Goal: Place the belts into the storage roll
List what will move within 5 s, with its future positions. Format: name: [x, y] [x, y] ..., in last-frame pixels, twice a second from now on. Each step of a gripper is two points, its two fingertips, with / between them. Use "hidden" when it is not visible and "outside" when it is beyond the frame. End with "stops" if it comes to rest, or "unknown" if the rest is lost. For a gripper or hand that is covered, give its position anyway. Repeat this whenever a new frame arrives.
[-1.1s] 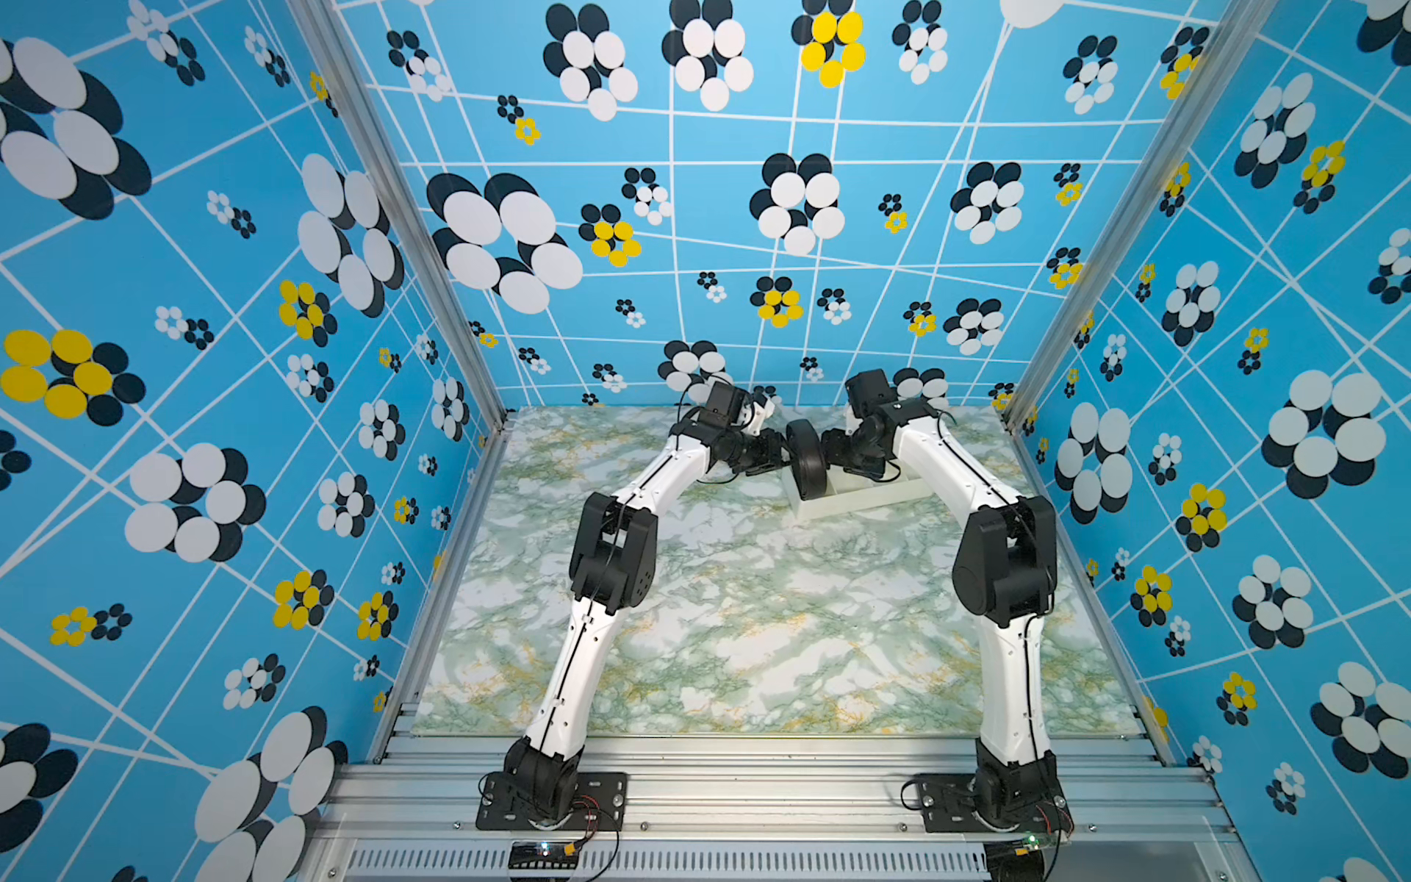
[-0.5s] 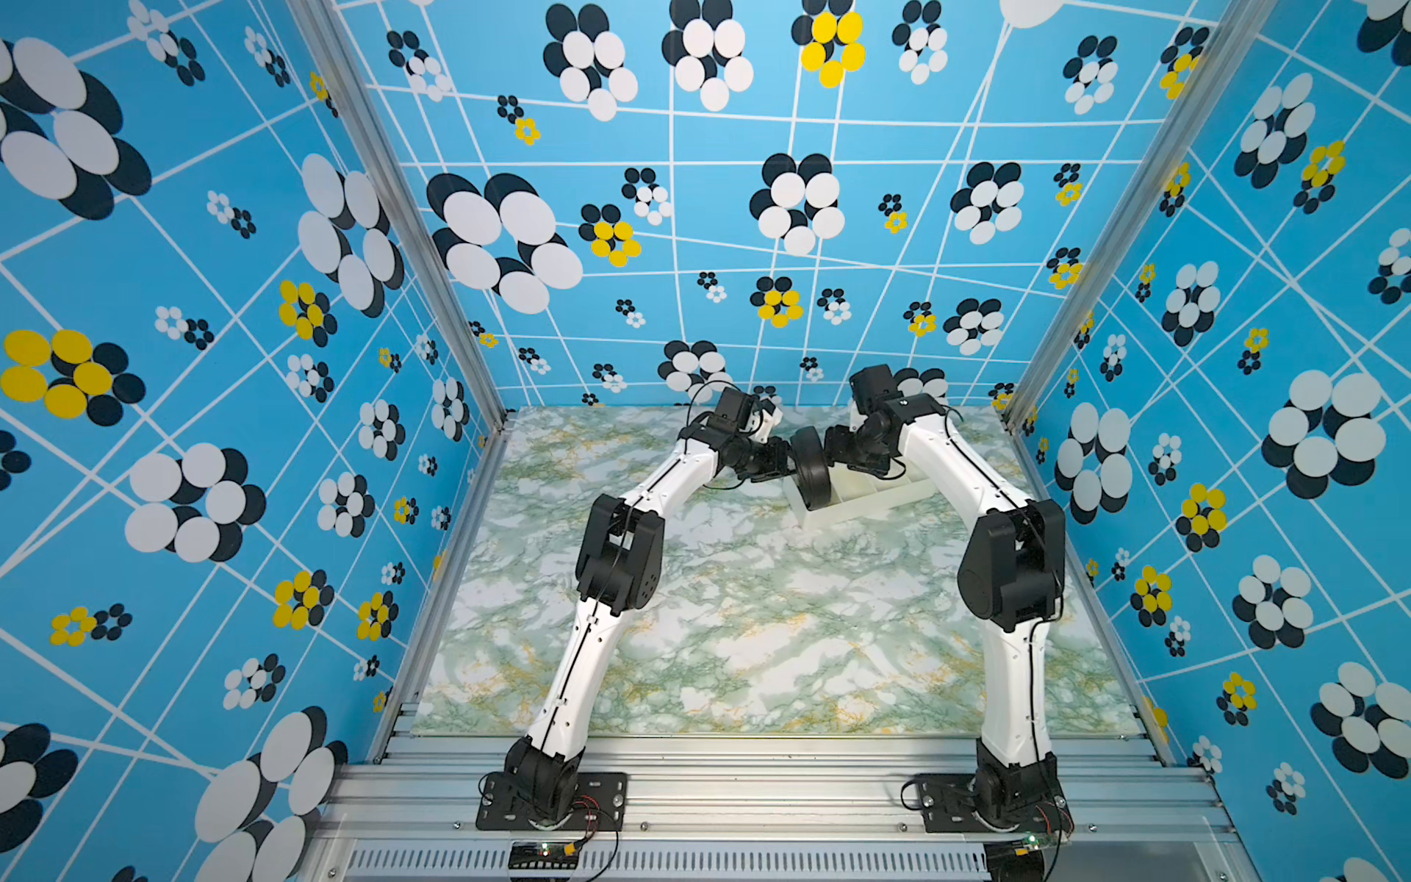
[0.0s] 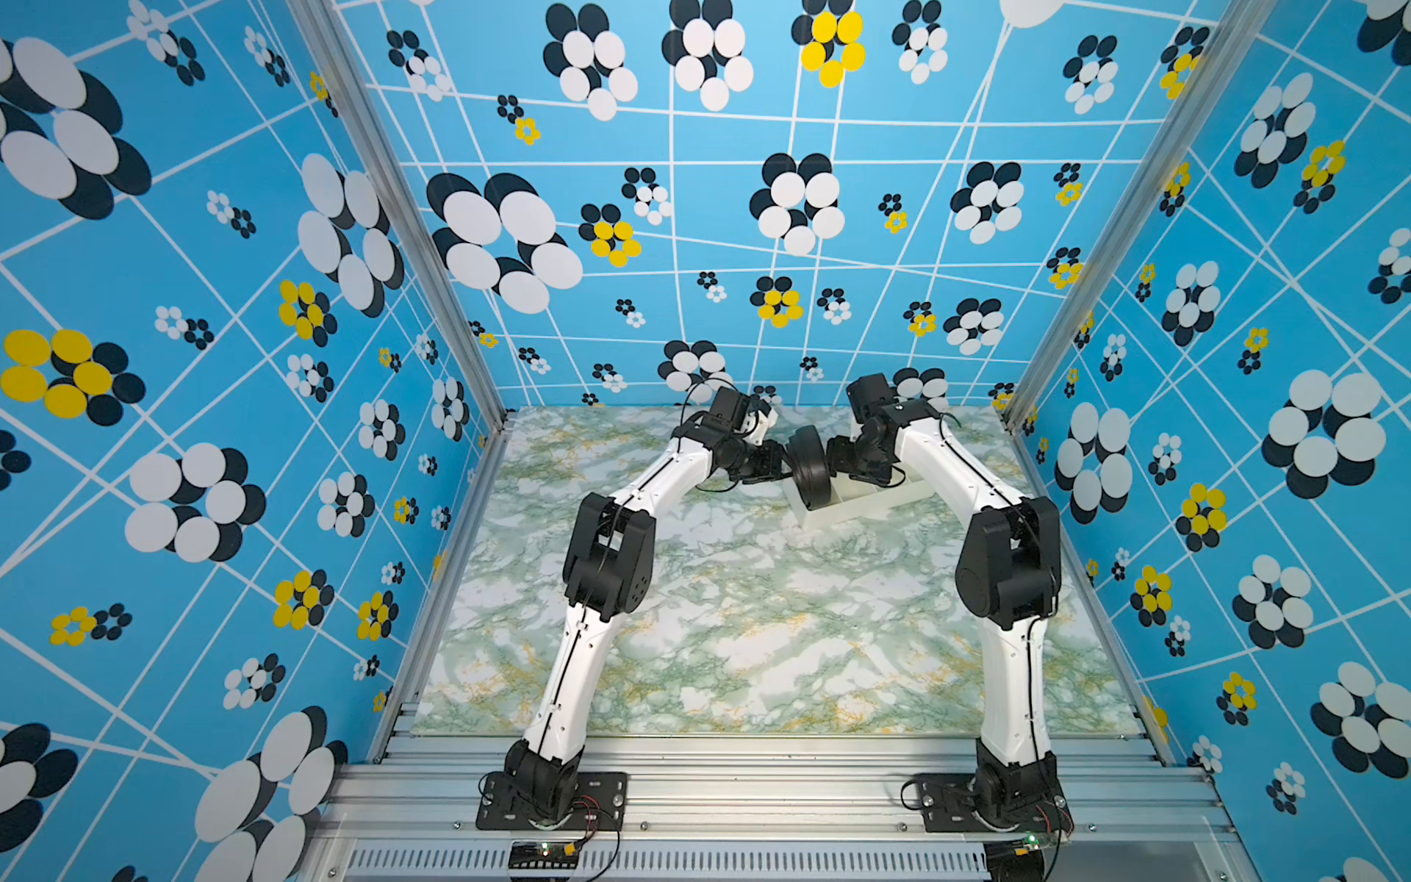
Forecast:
black coiled belt: [809, 467] [809, 469] [809, 470] [807, 470] [803, 470] [802, 470] [802, 470] [802, 470] [799, 472] [785, 475] [777, 483]
robot's left gripper: [780, 473]/[797, 471] [777, 468]/[794, 465] [778, 465]/[795, 462] [780, 461]/[797, 458] [773, 481]/[790, 479] [769, 484]/[786, 483] [770, 475]/[788, 473] [769, 480]/[788, 478] [769, 479]/[788, 477] [715, 510]/[745, 510] [672, 527]/[706, 527]
robot's right gripper: [828, 471]/[861, 477] [829, 477]/[861, 481] [812, 492]/[843, 494] [822, 491]/[854, 493] [850, 461]/[850, 461] [828, 475]/[828, 475] [833, 478]/[833, 478] [825, 462]/[825, 462] [819, 466]/[819, 466] [847, 441]/[863, 446] [882, 502]/[915, 508]

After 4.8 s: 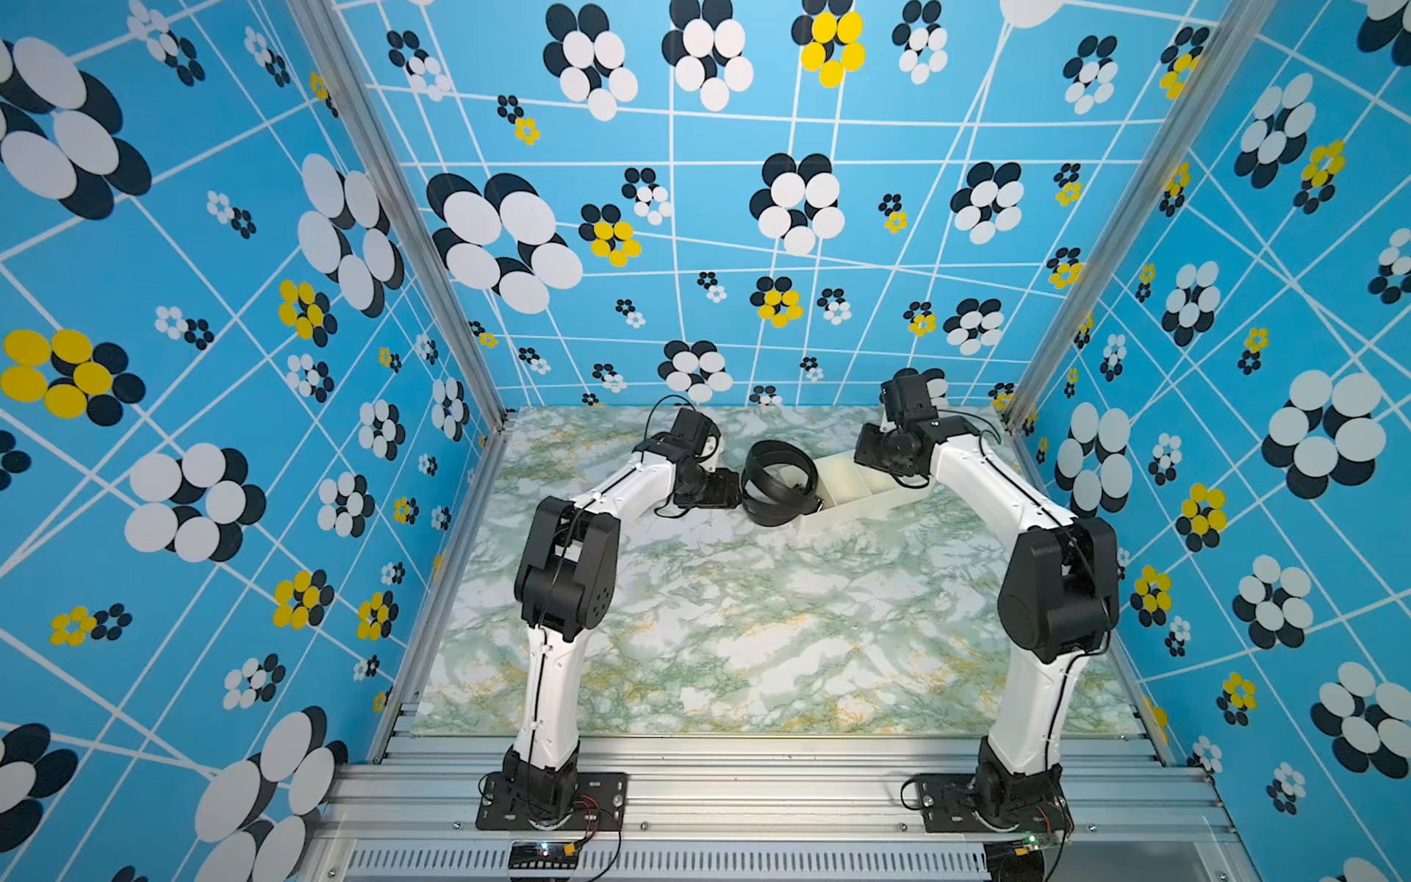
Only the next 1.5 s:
robot's left gripper: [710, 500]/[741, 499] [603, 507]/[647, 506] [551, 542]/[600, 540] [566, 538]/[617, 538]
robot's right gripper: [858, 452]/[878, 458] [921, 521]/[961, 528] [938, 532]/[977, 538] [918, 537]/[971, 540]

